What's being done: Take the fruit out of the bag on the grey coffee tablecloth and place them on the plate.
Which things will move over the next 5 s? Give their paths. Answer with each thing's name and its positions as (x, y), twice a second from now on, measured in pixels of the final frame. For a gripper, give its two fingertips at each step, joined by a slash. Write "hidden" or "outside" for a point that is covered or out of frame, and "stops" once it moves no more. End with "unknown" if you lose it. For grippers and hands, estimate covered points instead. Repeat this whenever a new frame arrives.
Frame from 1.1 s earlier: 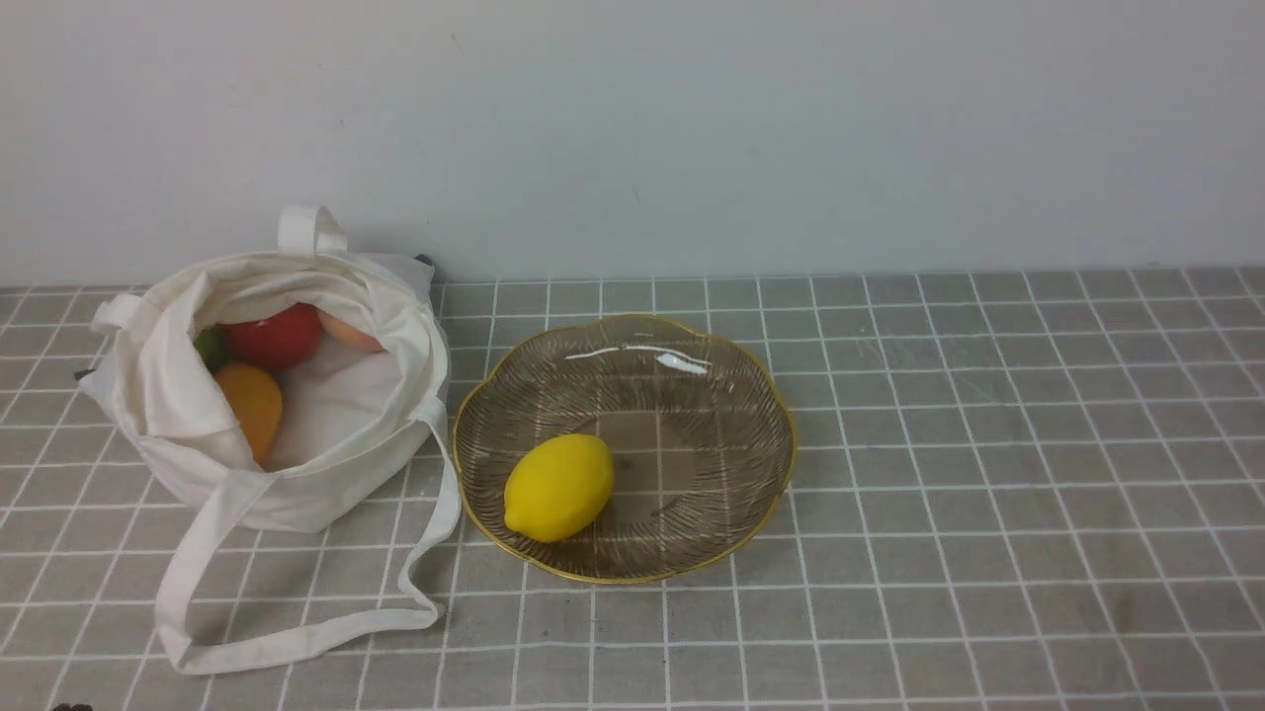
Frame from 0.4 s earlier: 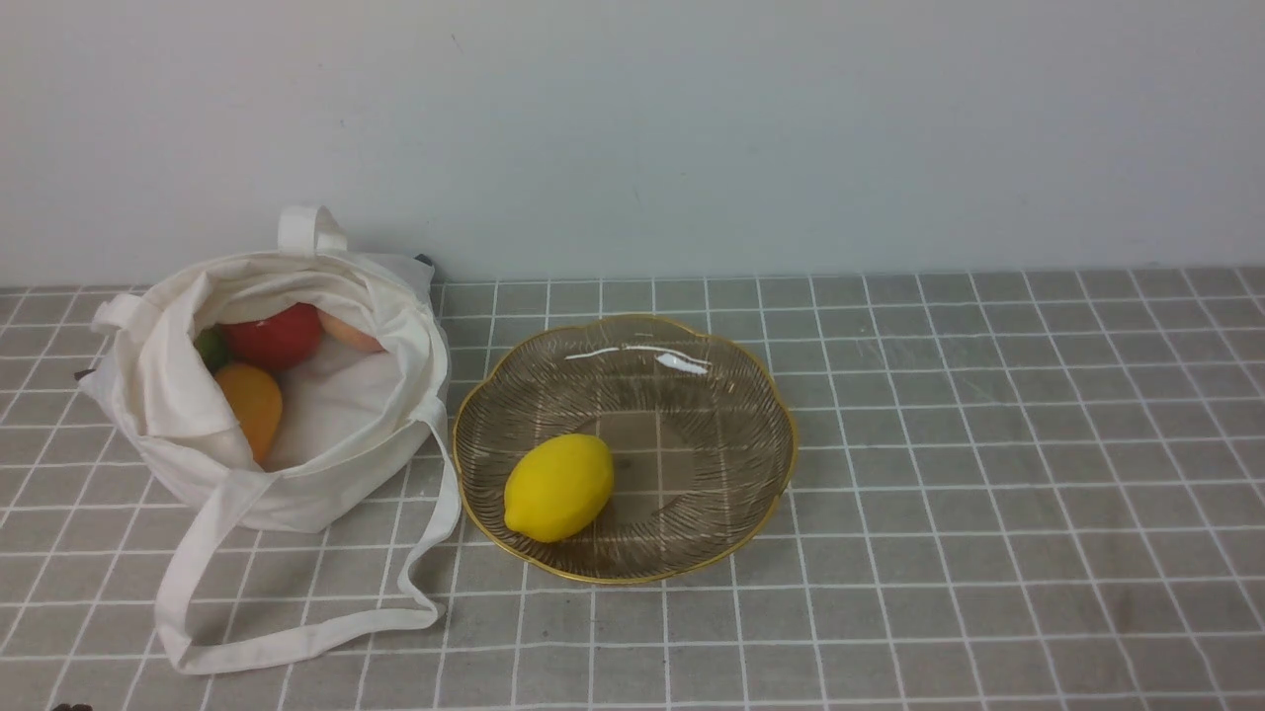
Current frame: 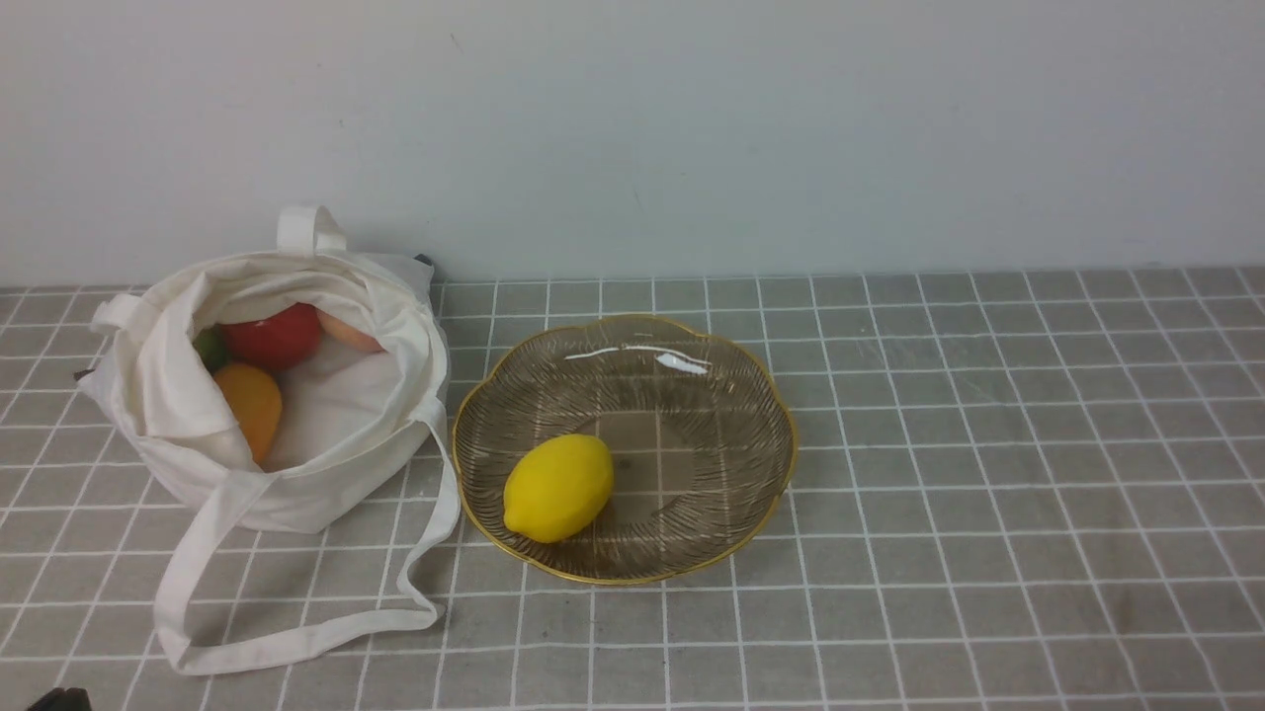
orange mango: (245, 411) (245, 411) (245, 411) (245, 411) (245, 411) (233, 413) (203, 420) (197, 431) (235, 406) (300, 344) (646, 390)
white cloth bag: (273, 401) (273, 401) (273, 401) (273, 401) (273, 401) (266, 405) (246, 415) (236, 421) (240, 428) (245, 438) (245, 438)
red fruit: (273, 334) (273, 334) (273, 334) (273, 334) hidden hidden (265, 350) (263, 355) (259, 359) (251, 365) (251, 365)
green fruit: (202, 352) (202, 352) (202, 352) hidden hidden hidden hidden hidden hidden (170, 399) (170, 399)
robot's left gripper: outside outside (148, 423)/(148, 423) (292, 382)/(292, 382) (304, 360)/(304, 360) (205, 385)/(205, 385) (186, 390)/(231, 395) (169, 399)/(261, 412) (193, 418)/(264, 427) (282, 296)/(359, 297) (663, 323)/(735, 327)

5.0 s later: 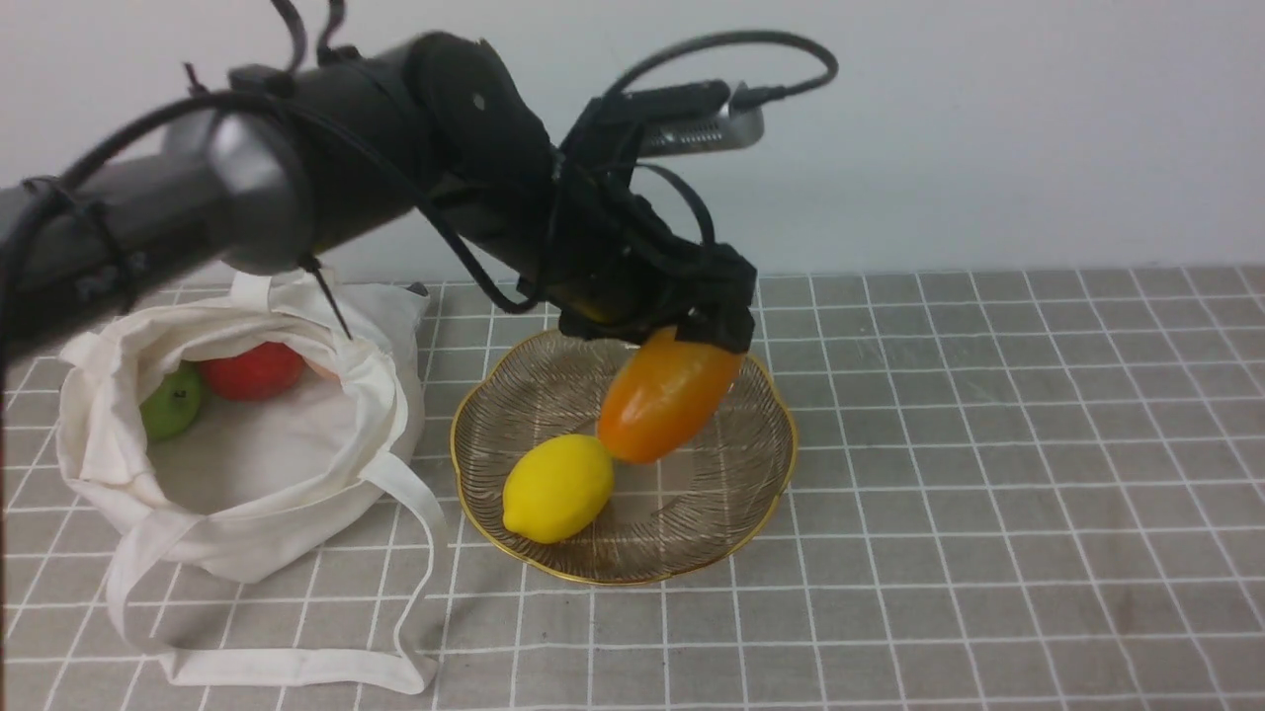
orange mango: (670, 393) (685, 446) (714, 450) (719, 449) (716, 447) (706, 446) stops
robot's left gripper: (667, 329)/(738, 333) (672, 405)/(743, 406) (646, 347)/(701, 349) outside outside outside outside (32, 708)/(32, 708) outside stops

